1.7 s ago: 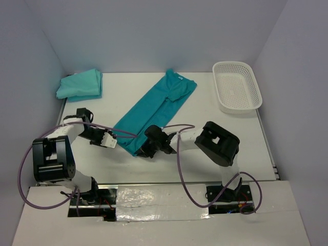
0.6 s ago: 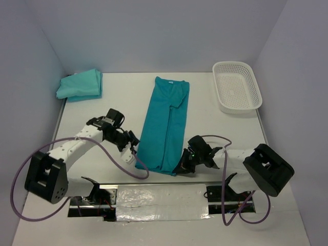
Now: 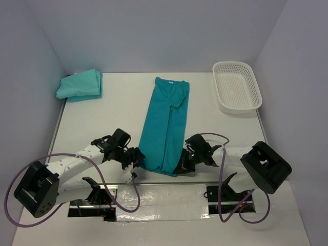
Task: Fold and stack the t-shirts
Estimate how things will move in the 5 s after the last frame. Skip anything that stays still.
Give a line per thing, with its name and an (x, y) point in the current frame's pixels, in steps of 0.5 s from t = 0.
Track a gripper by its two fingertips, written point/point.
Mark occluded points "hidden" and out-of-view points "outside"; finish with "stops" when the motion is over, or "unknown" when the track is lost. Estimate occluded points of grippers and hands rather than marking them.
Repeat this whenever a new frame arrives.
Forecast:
dark teal t-shirt: (165, 128) (165, 128) (166, 125) (169, 115) (172, 107) (172, 104) stops
robot's left gripper: (145, 157)/(140, 161) (143, 158)/(135, 165) (142, 166)/(142, 166) (151, 141)/(151, 141) (155, 109)/(155, 109) (159, 100)/(159, 100) (156, 98)/(156, 100) (144, 75)/(152, 84) (151, 118)/(147, 128) (158, 122)/(153, 131) (158, 119)/(153, 127)
robot's right gripper: (174, 173)/(174, 173) (174, 173)/(174, 173) (176, 173)/(176, 173) (183, 138)/(183, 138) (186, 112)/(186, 112) (187, 103)/(187, 103) (185, 99)/(186, 100) (187, 82)/(200, 86) (184, 117)/(193, 121) (187, 122)/(194, 125) (189, 123)/(197, 126)

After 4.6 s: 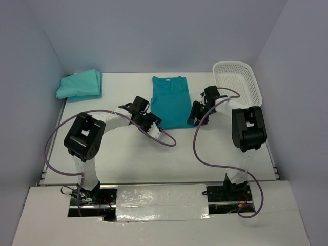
dark teal t-shirt: (172, 104) (172, 103) (172, 103) (172, 103) (169, 121) (166, 135) (163, 130) (164, 125) (165, 123) (163, 122) (161, 120)
robot's left gripper: (158, 122)/(152, 131) (158, 120)/(153, 127) (159, 124)/(152, 131) (158, 125)/(158, 125) (151, 137)/(151, 137) (148, 137)/(148, 137) (145, 117)/(145, 117) (147, 107)/(149, 110) (143, 89)/(145, 90) (150, 113)/(152, 114) (143, 93)/(154, 97)
robot's right gripper: (188, 122)/(194, 125) (190, 123)/(197, 126) (190, 125)/(192, 126) (191, 126)/(191, 126) (190, 140)/(190, 140) (189, 144)/(189, 144) (184, 122)/(184, 122) (183, 110)/(188, 113) (187, 100)/(187, 100) (181, 116)/(181, 116) (186, 114)/(186, 114)

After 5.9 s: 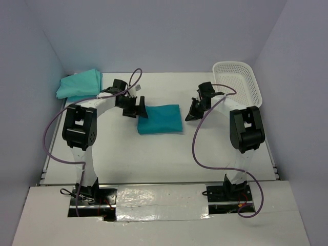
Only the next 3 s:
dark teal t-shirt: (160, 119) (155, 113) (149, 105) (126, 92) (106, 81) (90, 76) (85, 77)
robot's left gripper: (137, 117)/(148, 117) (152, 121)/(155, 120) (148, 111)/(148, 111) (114, 86)/(114, 86) (96, 68)/(96, 68) (70, 68)/(70, 68) (48, 72)/(64, 77)

